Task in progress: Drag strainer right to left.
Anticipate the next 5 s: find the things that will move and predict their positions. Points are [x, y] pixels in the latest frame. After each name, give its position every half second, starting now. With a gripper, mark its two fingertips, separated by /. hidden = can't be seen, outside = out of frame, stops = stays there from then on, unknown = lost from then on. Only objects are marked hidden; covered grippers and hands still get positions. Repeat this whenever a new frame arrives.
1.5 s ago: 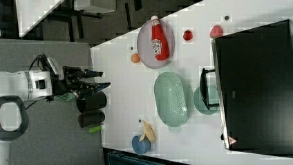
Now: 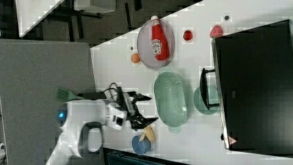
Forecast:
green oval strainer: [171, 99] [171, 99] [170, 99] [166, 98] [162, 97] [154, 97] [144, 99] [137, 98] [130, 98] [124, 99] [122, 98]
black robot gripper: [152, 98]/[159, 118] [166, 98]/[171, 117] [178, 98]/[181, 116] [170, 96]/[173, 114] [163, 94]/[165, 111] [155, 94]/[156, 110] [146, 95]/[148, 111] [140, 95]/[140, 110] [132, 95]/[133, 110] [123, 97]/[125, 111] [123, 97]/[124, 112]

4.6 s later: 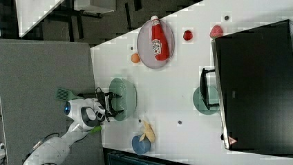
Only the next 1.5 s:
black robot gripper: [122, 97]/[124, 111] [124, 98]/[123, 112] [110, 90]/[111, 108] [86, 75]/[90, 99]

